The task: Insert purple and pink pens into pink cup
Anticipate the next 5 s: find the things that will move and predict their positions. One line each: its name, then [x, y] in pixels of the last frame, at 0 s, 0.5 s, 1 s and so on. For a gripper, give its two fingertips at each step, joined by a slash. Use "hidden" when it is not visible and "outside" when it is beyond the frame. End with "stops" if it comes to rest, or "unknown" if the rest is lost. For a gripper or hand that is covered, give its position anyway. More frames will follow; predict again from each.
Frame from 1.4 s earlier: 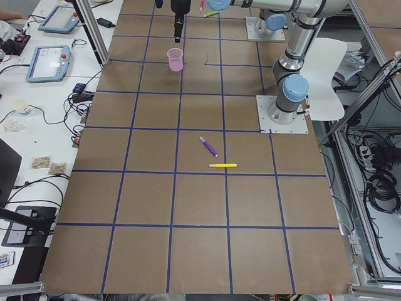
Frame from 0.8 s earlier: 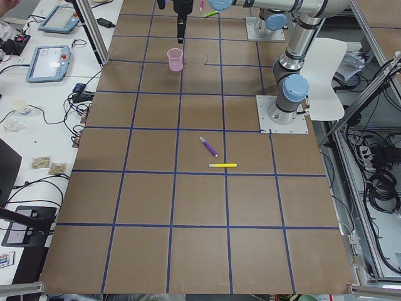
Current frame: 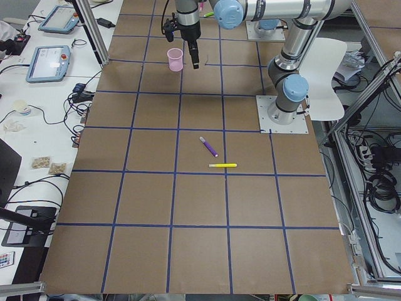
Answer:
robot's left gripper: [196, 69]/[194, 56] [199, 81]/[201, 66] [212, 116]/[217, 98] [215, 141]/[223, 125] [211, 150]/[220, 136] [206, 155]/[217, 141] [207, 157]/[218, 145] [209, 158]/[217, 148] [211, 155]/[215, 152] [211, 155]/[213, 152] [209, 157]/[211, 154]
robot's right gripper: outside outside outside outside outside outside [208, 2]/outside [208, 3]/[199, 1] [207, 4]/[201, 3] [206, 4]/[204, 3] outside

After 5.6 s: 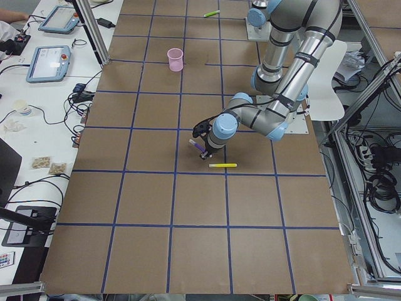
purple pen: [200, 148] [195, 136] [191, 125] [190, 123] [189, 122] [188, 119] [187, 113] [185, 106] [183, 94] [181, 69] [181, 57]
pink pen: hidden hidden [174, 15] [174, 24] [174, 32] [175, 41] [175, 47] [176, 52] [176, 56] stops
robot's left gripper: [206, 155]/[209, 152] [202, 143]/[205, 140] [198, 132]/[200, 129] [197, 127]/[199, 124] [196, 125]/[199, 123] [195, 125]/[198, 123] [194, 123]/[196, 121] [193, 120]/[195, 118] [189, 95]/[192, 94] [185, 68]/[188, 67] [186, 56]/[189, 56]
robot's right gripper: outside outside [177, 9]/[175, 9] [180, 26]/[177, 26] [181, 32]/[178, 32] [178, 34]/[175, 34] [181, 35]/[171, 35] [180, 25]/[165, 24] outside outside outside

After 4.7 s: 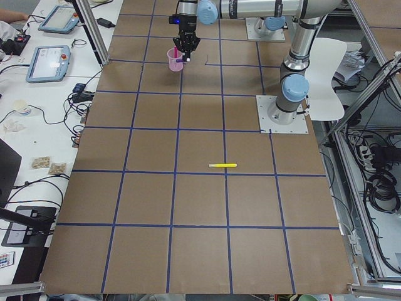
purple pen: [180, 60] [181, 55] [183, 50] [184, 46] [183, 44] [181, 44] [179, 45] [179, 45] [179, 46] [178, 48] [177, 49]
robot's left gripper: [185, 61]/[188, 61] [186, 54]/[189, 55] [184, 49]/[187, 51] [183, 43]/[186, 45] [182, 41]/[185, 43] [180, 42]/[183, 43] [179, 43]/[181, 44] [178, 43]/[181, 45] [178, 44]/[181, 46] [179, 47]/[182, 49] [176, 44]/[186, 51]

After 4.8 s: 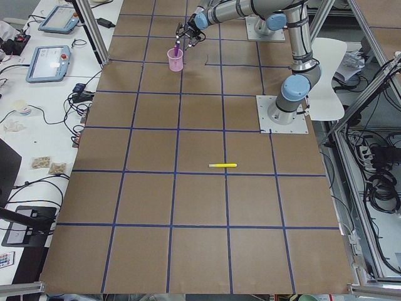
purple pen: [177, 48] [178, 51] [178, 54] [178, 57] stops
robot's left gripper: [177, 46]/[184, 50] [175, 43]/[186, 51] [177, 45]/[188, 52] [178, 48]/[186, 53] [179, 49]/[185, 53] [177, 46]/[187, 53] [179, 48]/[189, 53] [181, 56]/[192, 60] [178, 57]/[189, 58] [176, 55]/[183, 50] [181, 50]/[182, 41]

